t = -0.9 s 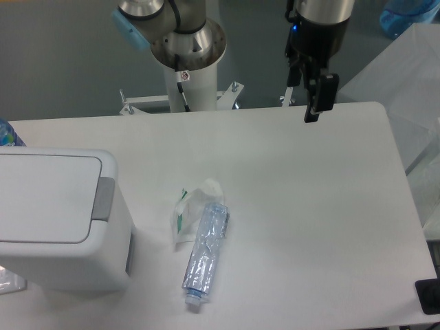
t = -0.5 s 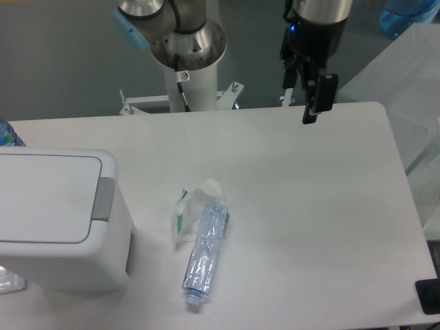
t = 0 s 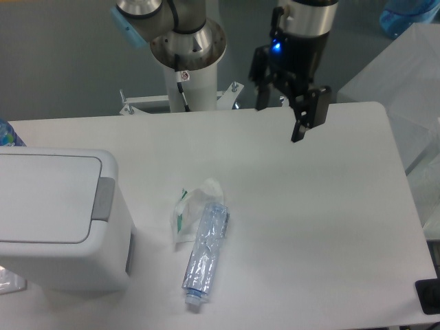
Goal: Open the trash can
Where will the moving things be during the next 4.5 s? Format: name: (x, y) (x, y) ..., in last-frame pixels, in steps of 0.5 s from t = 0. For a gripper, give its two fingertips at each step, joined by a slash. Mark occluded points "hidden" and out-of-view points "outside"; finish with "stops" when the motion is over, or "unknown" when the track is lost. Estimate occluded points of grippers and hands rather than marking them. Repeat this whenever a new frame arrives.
gripper: (300, 136)/(266, 108) (240, 179)/(191, 158) (173, 209)/(119, 194) (149, 205)/(96, 189) (151, 209)/(98, 193) (155, 213)/(103, 198) (156, 216)/(105, 202) (158, 220)/(106, 205) (181, 216)/(125, 202) (231, 215)/(176, 201)

